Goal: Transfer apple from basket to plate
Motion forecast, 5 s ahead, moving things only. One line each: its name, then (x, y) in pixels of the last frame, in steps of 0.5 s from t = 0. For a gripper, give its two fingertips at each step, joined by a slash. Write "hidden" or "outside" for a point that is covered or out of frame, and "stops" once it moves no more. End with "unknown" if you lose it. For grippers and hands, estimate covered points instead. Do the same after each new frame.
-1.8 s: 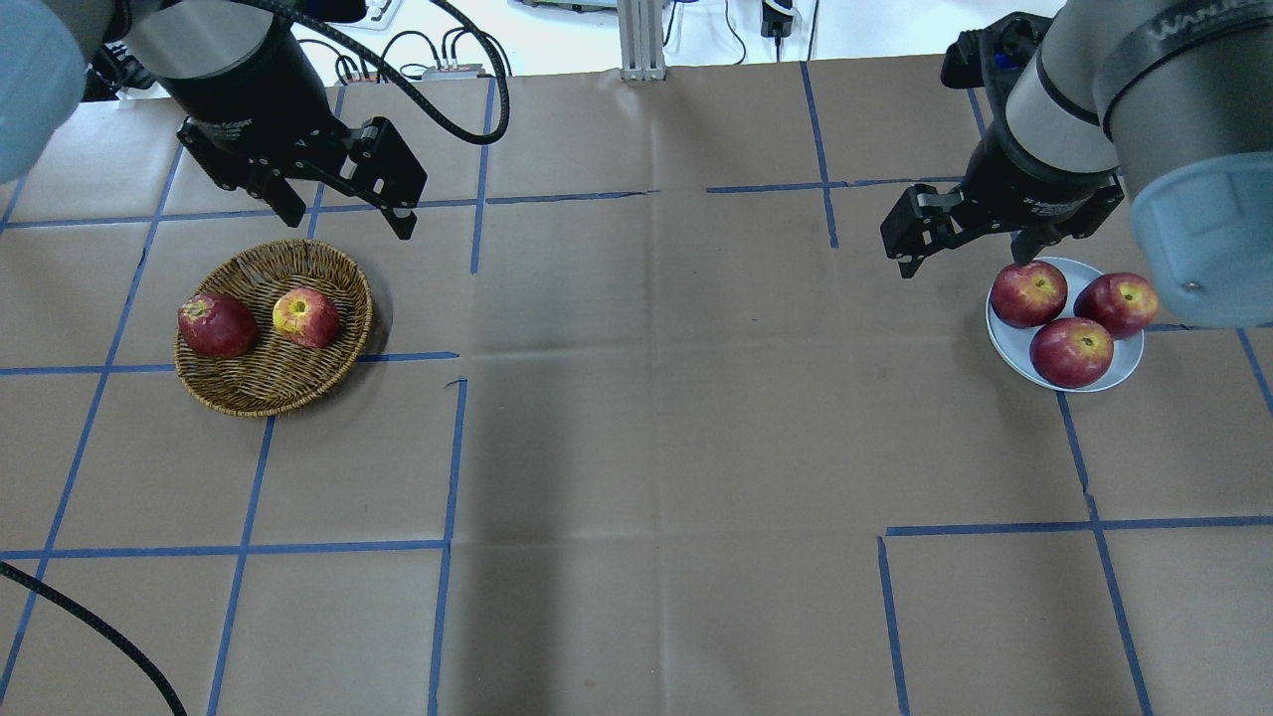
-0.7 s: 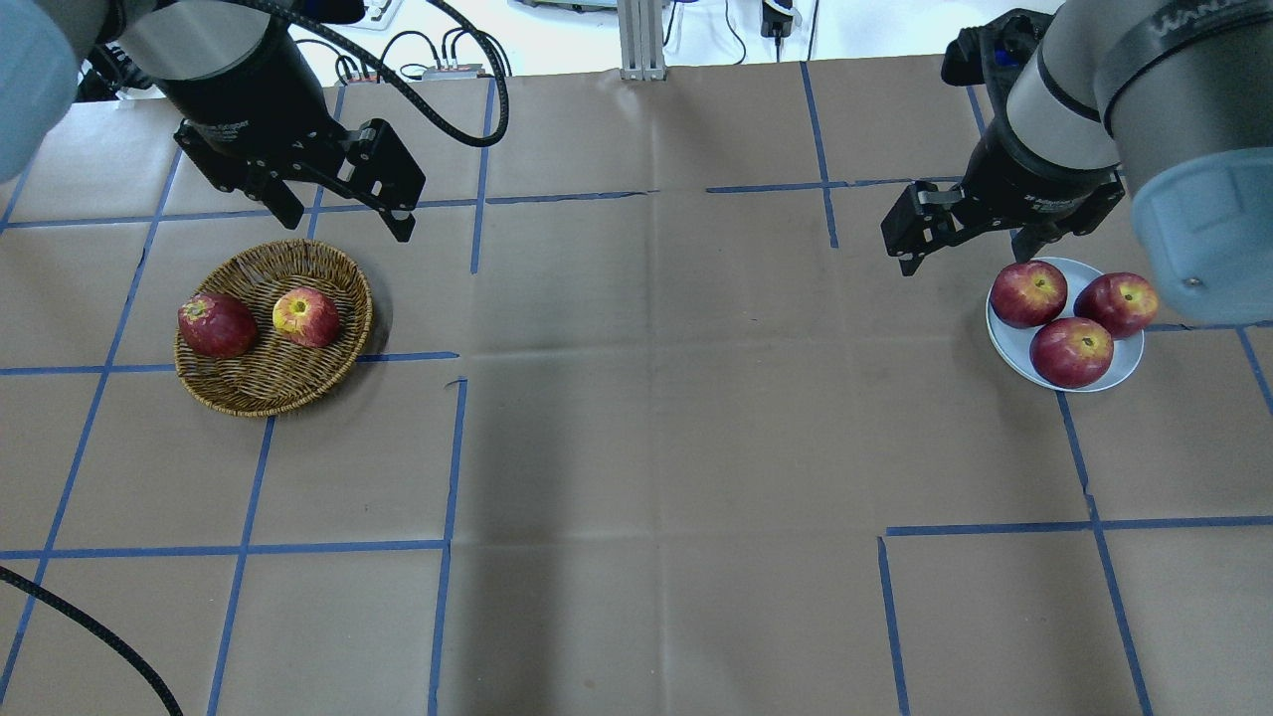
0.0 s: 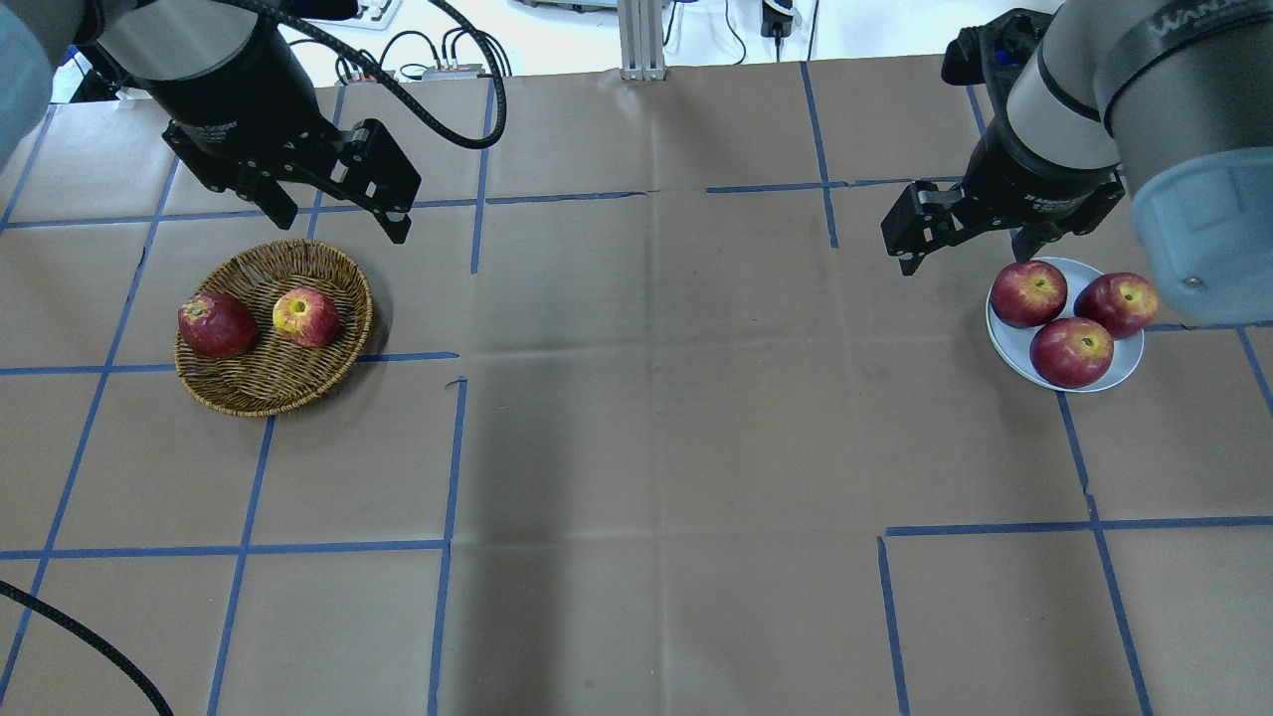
red-yellow apple: (306, 316) (306, 316) (306, 316) (306, 316) (306, 316) (306, 316) (306, 316) (306, 316) (306, 316) (312, 315) (408, 300)
robot's left gripper: (297, 222)/(401, 233) (293, 224)/(397, 235) (286, 251)/(378, 268) (281, 313)/(354, 334) (289, 315)/(355, 337) (263, 312)/(325, 335) (264, 305)/(322, 329) (272, 307)/(328, 331) (285, 319)/(335, 340) (294, 318)/(328, 332) (307, 270)/(345, 282)

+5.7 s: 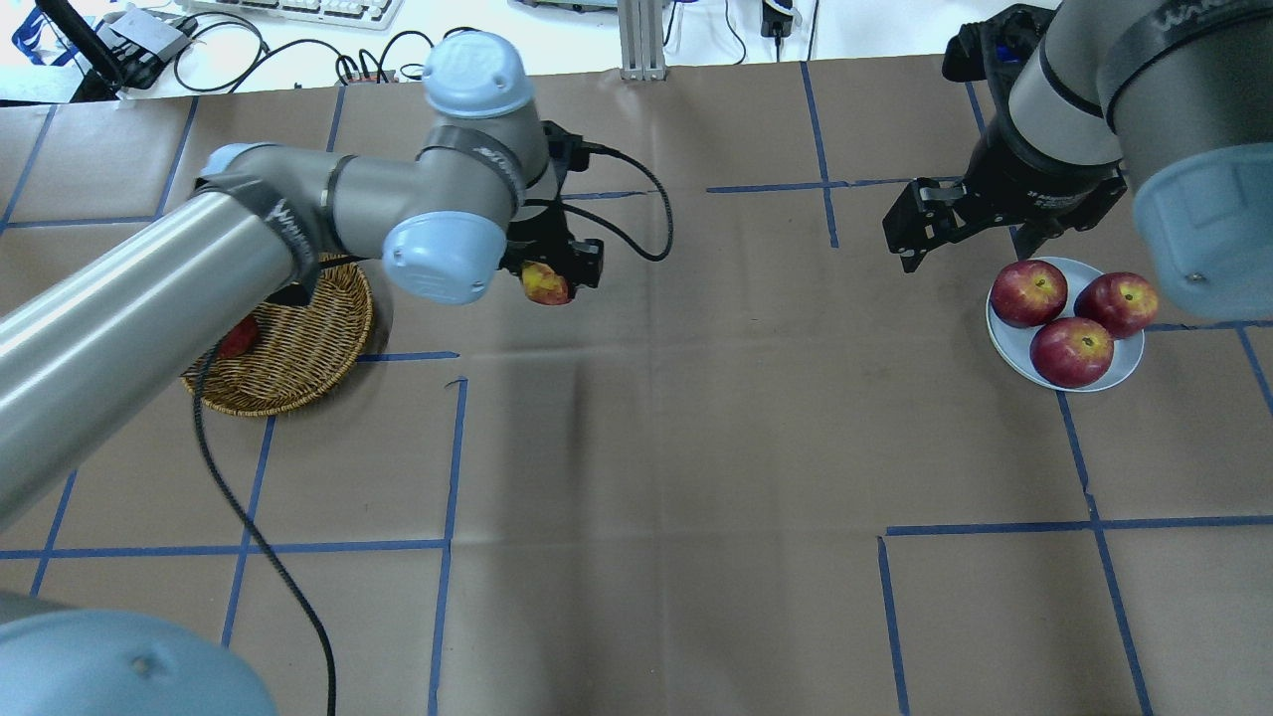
red-yellow apple: (549, 278) (643, 298) (654, 319) stops
robot's left gripper: (533, 281)/(574, 289) (631, 295)/(670, 303) (635, 320)/(673, 329) (632, 327)/(675, 338) (615, 308)/(682, 323) (536, 256)/(616, 267) (451, 223)/(555, 235) (325, 176)/(434, 183) (311, 202)/(414, 205) (322, 216)/(424, 220) (330, 222)/(430, 226)
robot's right gripper: (910, 260)/(1015, 249) (911, 260)/(1015, 249) (910, 260)/(1015, 249) (910, 260)/(1015, 249) (911, 259)/(1015, 248) (910, 257)/(1014, 246) (901, 251)/(1004, 241) (822, 249)/(919, 244) (691, 271)/(777, 271) (633, 305)/(708, 306) (625, 329)/(694, 328)

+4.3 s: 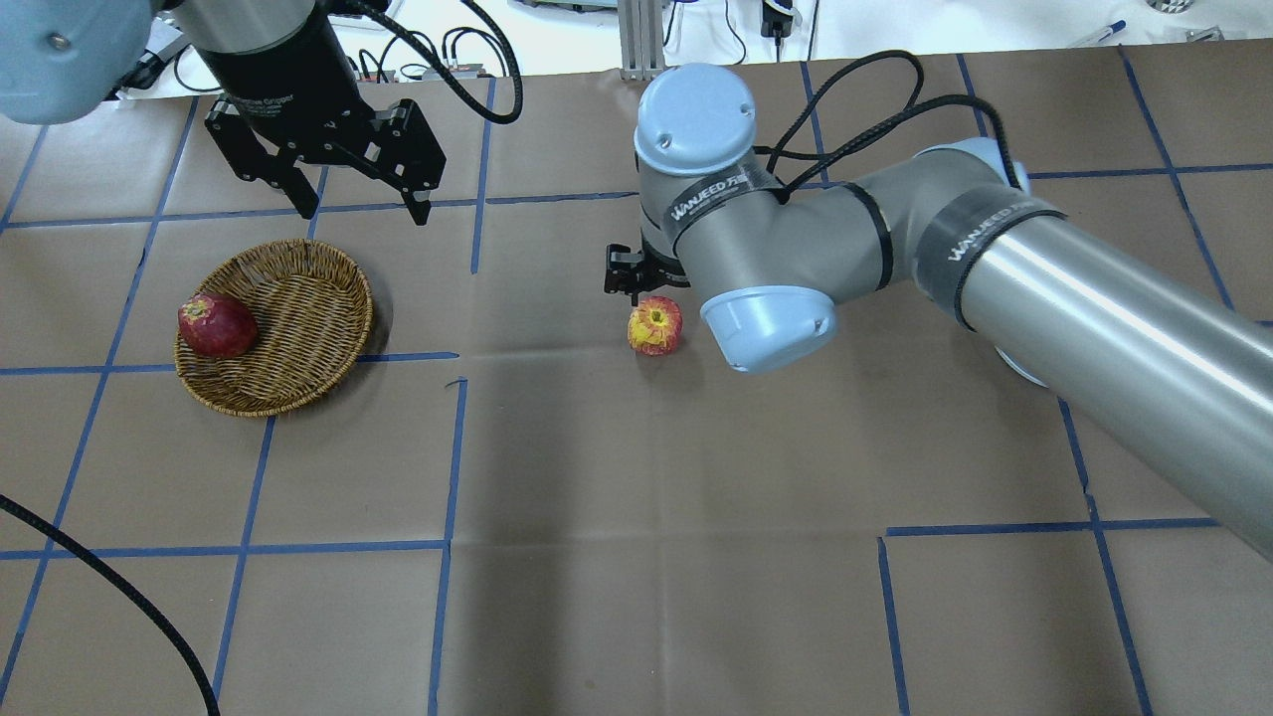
red-yellow apple: (654, 326) (654, 326) (659, 324) (766, 277) (873, 229) (1002, 208) (1096, 245) (1118, 275) (1103, 291) stops
robot's right gripper: (643, 295)/(722, 296) (624, 322)/(695, 322) (628, 334)/(693, 333) (666, 298)/(707, 296) (807, 233)/(852, 225) (1000, 221)/(1046, 207) (1116, 264)/(1159, 251) (1101, 301)/(1142, 289) (1091, 310)/(1131, 298) (1095, 302)/(1136, 290) (1091, 300)/(1150, 282)

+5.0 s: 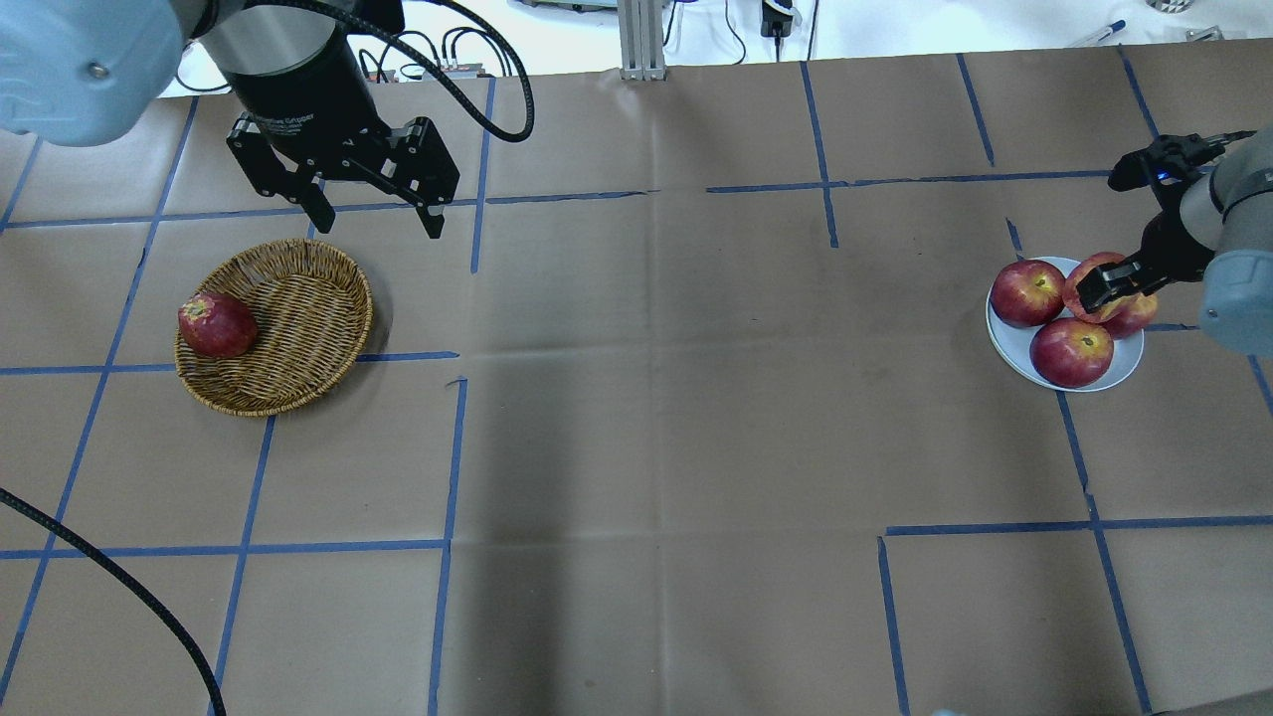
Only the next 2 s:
robot's right gripper: (1090, 299)/(1152, 281) (1097, 270)/(1176, 247) (1069, 221)/(1159, 202) (934, 232)/(1036, 225) (872, 246)/(975, 238)

